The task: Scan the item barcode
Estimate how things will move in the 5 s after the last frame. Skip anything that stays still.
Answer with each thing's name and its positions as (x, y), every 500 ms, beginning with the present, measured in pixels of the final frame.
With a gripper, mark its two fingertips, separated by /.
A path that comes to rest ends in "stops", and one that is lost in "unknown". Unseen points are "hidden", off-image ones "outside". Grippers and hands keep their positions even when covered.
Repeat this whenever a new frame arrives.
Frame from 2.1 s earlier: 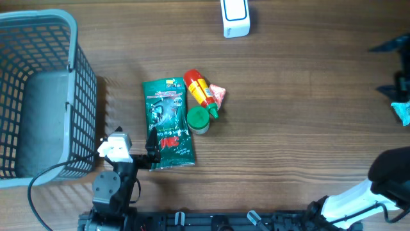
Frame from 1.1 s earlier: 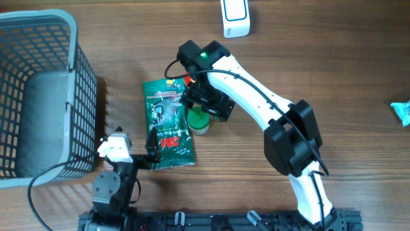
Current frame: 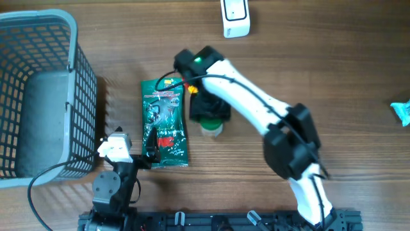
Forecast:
small jar with green lid: (211, 123) (244, 93) (247, 105) (248, 105) (248, 106) (251, 107) (258, 110) (258, 110) (257, 110) (256, 109) (254, 106)
robot's right gripper: (201, 120)/(222, 120) (238, 89)/(259, 82) (244, 113)/(266, 104) (246, 81)/(274, 100) (246, 89)/(252, 116) (245, 104)/(265, 113) (248, 102)/(279, 110) (252, 97)/(268, 123) (252, 100)/(263, 122) (249, 96)/(264, 121) (247, 101)/(258, 116)

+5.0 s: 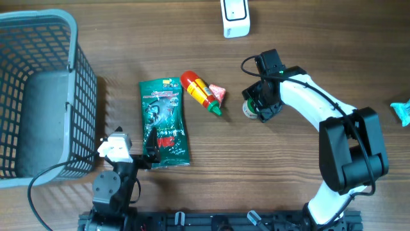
small jar with green lid: (254, 106) (256, 109) (258, 112) (260, 115) (260, 116) (260, 118) (253, 125) (230, 141) (208, 152) (213, 145) (235, 125)
robot's right gripper: (247, 101)/(258, 116) (252, 115)/(277, 125) (248, 109)/(276, 120) (251, 111)/(269, 121) (250, 108)/(275, 121) (253, 111)/(268, 122) (251, 119)/(268, 130) (213, 143)/(232, 153) (194, 150)/(212, 160) (192, 152)/(210, 161) (199, 158)/(219, 167)

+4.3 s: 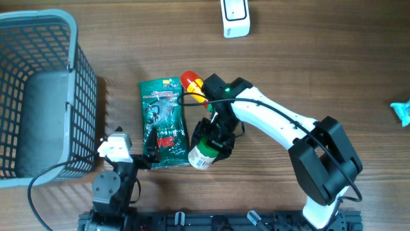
small jar with green lid: (204, 153) (226, 133) (249, 112) hidden hidden hidden hidden hidden (392, 99) (373, 123) (369, 116)
robot's right gripper: (191, 151)/(210, 161) (195, 160)/(214, 169) (224, 134)/(241, 145) (259, 44)/(276, 54) outside/(279, 5) outside/(250, 1) (234, 2)/(251, 5) (370, 43)/(386, 58) (388, 91)/(401, 108) (385, 89)/(406, 112) (331, 22)/(345, 44)

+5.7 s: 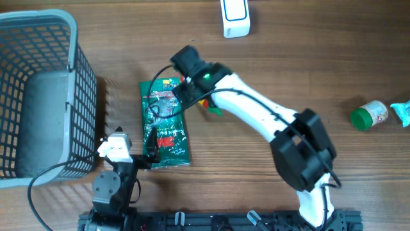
red sauce bottle with yellow label and green cap: (200, 92) (202, 90) (203, 89) (199, 90) (208, 89) (220, 87) (230, 85) (237, 83) (242, 82) stops
robot's right gripper: (183, 94)/(207, 76) (194, 97)/(210, 80) (199, 97)/(209, 86) (188, 105)/(201, 98) (223, 103)/(238, 109) (220, 96)/(229, 110) (217, 90)/(219, 103) (229, 68)/(232, 92) (229, 61)/(238, 91) (247, 72)/(265, 96) (253, 56)/(284, 59)

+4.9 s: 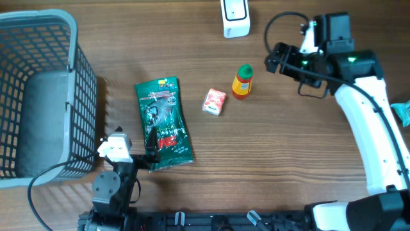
red sauce bottle with yellow label and green cap: (243, 82) (243, 82) (241, 82) (246, 90) (252, 100) (258, 104) (266, 98) (266, 98) (264, 97) (263, 96) (252, 99)
robot's right gripper: (264, 60)/(294, 69) (230, 65)/(261, 60) (235, 71)/(249, 68) (240, 79)/(252, 79) (250, 88)/(259, 95) (262, 88)/(271, 94) (270, 71)/(297, 89) (303, 72)/(319, 101) (257, 76)/(290, 83) (260, 87)/(272, 89) (244, 95)/(254, 88)

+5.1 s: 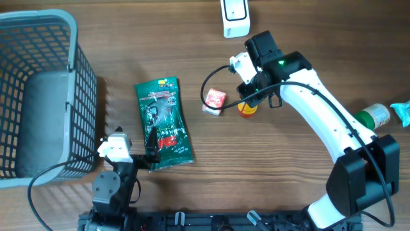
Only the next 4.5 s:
red sauce bottle with yellow label and green cap: (249, 101) (248, 103) (248, 103) (247, 103) (247, 103) (249, 107) (256, 109) (244, 120) (229, 132) (216, 142)
robot's right gripper: (242, 98)/(253, 88) (250, 63)/(285, 67) (291, 70)/(304, 102) (259, 90)/(272, 117) (235, 96)/(249, 122) (237, 102)/(245, 118) (242, 102)/(254, 113) (242, 111)/(249, 115) (200, 139)/(200, 142) (199, 136)/(198, 139)

